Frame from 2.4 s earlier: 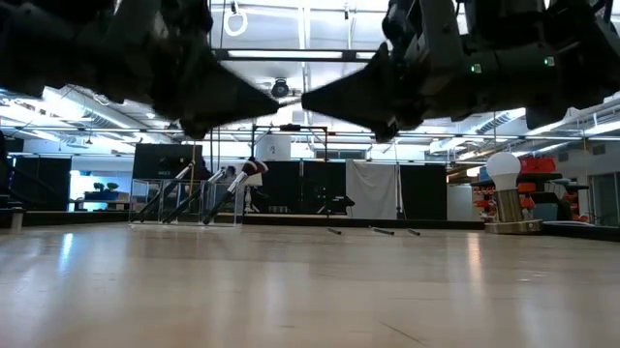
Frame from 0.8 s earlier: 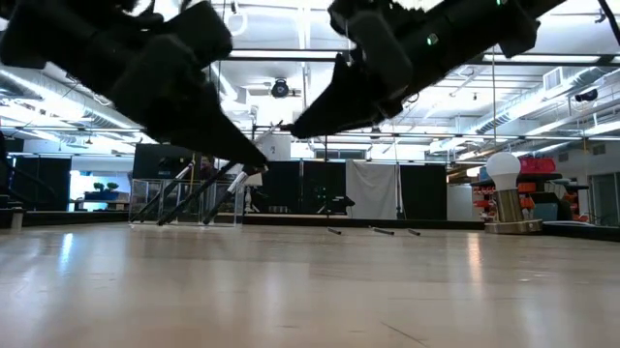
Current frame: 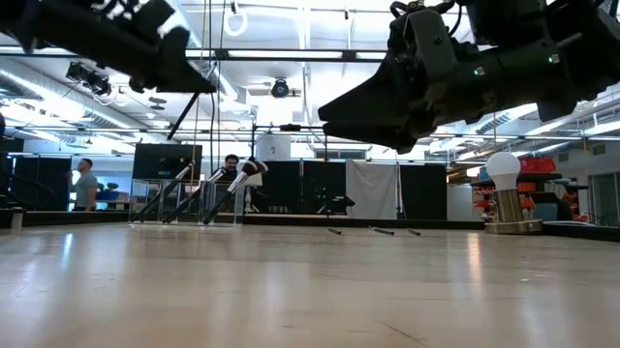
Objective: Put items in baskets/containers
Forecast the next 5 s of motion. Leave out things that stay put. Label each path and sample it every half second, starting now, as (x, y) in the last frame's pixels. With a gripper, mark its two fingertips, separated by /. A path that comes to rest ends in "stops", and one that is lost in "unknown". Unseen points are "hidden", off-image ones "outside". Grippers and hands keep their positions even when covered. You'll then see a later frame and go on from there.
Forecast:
thin black makeup brush: (192, 102) (170, 132) (168, 143) (165, 151) (164, 151) (163, 155) (161, 162) (156, 189) (155, 195) stops
robot's left gripper: (214, 87)/(215, 87) (188, 120)/(189, 120) (187, 131)/(189, 131) (184, 140)/(186, 140) (184, 141)/(185, 141) (185, 143)/(186, 143) (183, 148)/(185, 149) (183, 164)/(186, 165) (182, 166)/(186, 167) (177, 150)/(188, 155) (213, 114)/(222, 112)
robot's right gripper: (319, 116)/(323, 130) (319, 116)/(323, 130) (319, 116)/(323, 130) (319, 116)/(323, 129) (319, 116)/(323, 129) (319, 116)/(323, 129) (319, 116)/(323, 129) (319, 116)/(323, 129) (319, 116)/(323, 129) (319, 116)/(323, 129) (376, 137)/(382, 140)

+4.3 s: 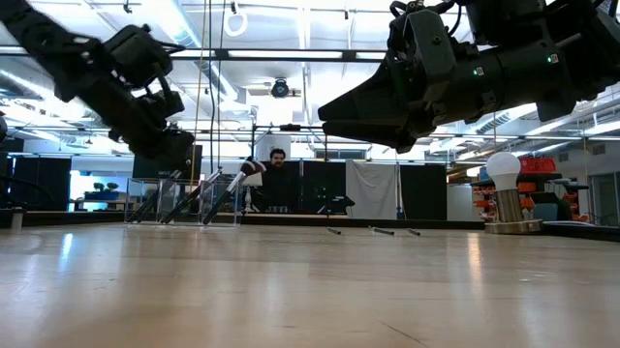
thin black makeup brush: (414, 232) (414, 232) (414, 232) (414, 232) (422, 233) (433, 234) (451, 237) (471, 241) (427, 217) (387, 104) (377, 43)
robot's left gripper: (175, 164)/(185, 168) (201, 121)/(211, 122) (223, 108)/(232, 100) (236, 127)/(244, 123) (236, 128)/(244, 124) (236, 125)/(244, 120) (237, 123)/(245, 118) (237, 123)/(245, 118) (239, 124)/(246, 118) (272, 89)/(268, 81) outside
robot's right gripper: (319, 116)/(323, 129) (344, 142)/(350, 146) (399, 168)/(410, 170) (397, 212)/(416, 210) (405, 241)/(414, 240) (428, 249)/(429, 248) (445, 250)/(446, 249) (452, 246)/(452, 245) (408, 217)/(408, 217) (356, 93)/(356, 94) (356, 21)/(355, 23)

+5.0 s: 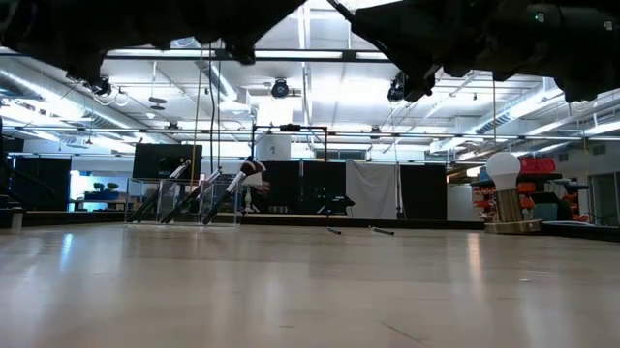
thin black makeup brush: (377, 43) (377, 43) (377, 43) (341, 67) (265, 104) (226, 134) (219, 160) (216, 182) (218, 190) stops
robot's left gripper: outside outside outside (339, 21)/(339, 19) (270, 70)/(271, 69) (225, 121)/(226, 121) (223, 139)/(224, 139) (225, 163)/(226, 163) (227, 166)/(232, 167) (248, 126)/(256, 127) (263, 130)/(271, 131)
robot's right gripper: (356, 21)/(355, 23) (356, 21)/(355, 23) (357, 19)/(356, 21) (359, 65)/(357, 70) (384, 99)/(378, 110) (379, 96)/(373, 108) (379, 96)/(372, 107) (378, 93)/(372, 105) (377, 93)/(371, 105) (378, 97)/(372, 108) (405, 181)/(405, 185)

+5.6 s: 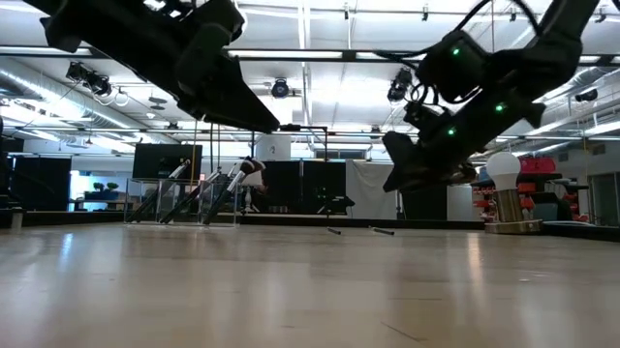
thin black makeup brush: (382, 231) (382, 231) (382, 231) (395, 221) (409, 210) (419, 202) hidden hidden hidden hidden (205, 74)
robot's left gripper: (270, 127)/(275, 124) (270, 128)/(276, 125) (270, 127)/(276, 124) (271, 127)/(277, 122) (274, 122)/(280, 117) (274, 118)/(275, 114) (288, 51)/(281, 38) outside outside outside (211, 72)/(212, 71)
robot's right gripper: (383, 189)/(398, 191) (369, 214)/(387, 215) (370, 245)/(378, 244) (385, 254)/(385, 254) (405, 242)/(405, 242) (399, 191)/(399, 191) outside outside outside (347, 85)/(343, 91) (358, 118)/(357, 125)

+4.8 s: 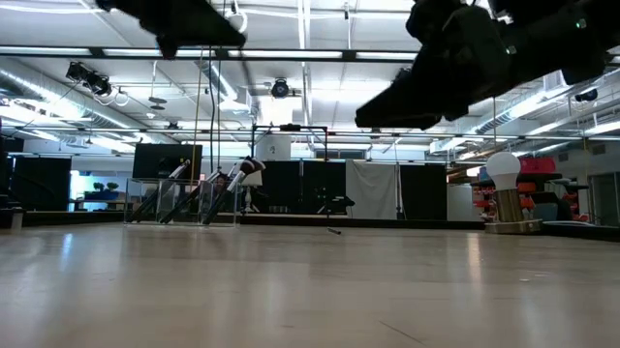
thin black makeup brush: (210, 55) (198, 103) (188, 147) (193, 172) (188, 188) (187, 196) stops
robot's left gripper: (252, 32)/(252, 31) (193, 89)/(194, 89) (196, 130)/(197, 130) (205, 155)/(206, 155) (203, 164)/(204, 165) (198, 162)/(206, 164) (223, 125)/(230, 124) (238, 118)/(242, 112) (227, 130)/(232, 126) stops
robot's right gripper: (359, 117)/(357, 124) (355, 115)/(354, 122) (355, 115)/(354, 123) (355, 116)/(354, 123) (355, 117)/(355, 124) (356, 118)/(355, 125) (350, 135)/(352, 142) (343, 170)/(351, 175) (341, 179)/(357, 185) (314, 215)/(336, 216) (320, 240)/(332, 239)

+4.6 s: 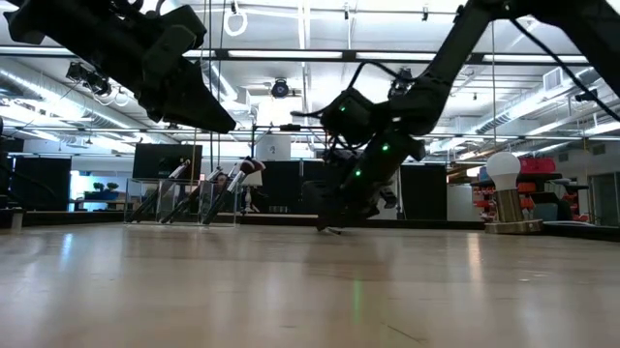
thin black makeup brush: (334, 231) (337, 231) (344, 232) (374, 227) (383, 131) (379, 48) (366, 41) (362, 46) (343, 72) (289, 100) (226, 119)
robot's left gripper: (228, 128)/(233, 124) (229, 128)/(233, 124) (229, 128)/(233, 124) (229, 128)/(233, 123) (274, 124)/(275, 120) (310, 52)/(303, 34) (340, 6)/outside outside (341, 22)/(341, 19) (293, 70)/(293, 69) (201, 81)/(201, 81)
robot's right gripper: (316, 227)/(337, 225) (323, 244)/(332, 243) (335, 256)/(336, 255) (357, 236)/(358, 236) (359, 155)/(359, 156) (371, 33)/(370, 34) (348, 13)/(347, 14) (348, 18)/(347, 19) (342, 49)/(340, 54) (335, 90)/(331, 112) (333, 96)/(331, 116)

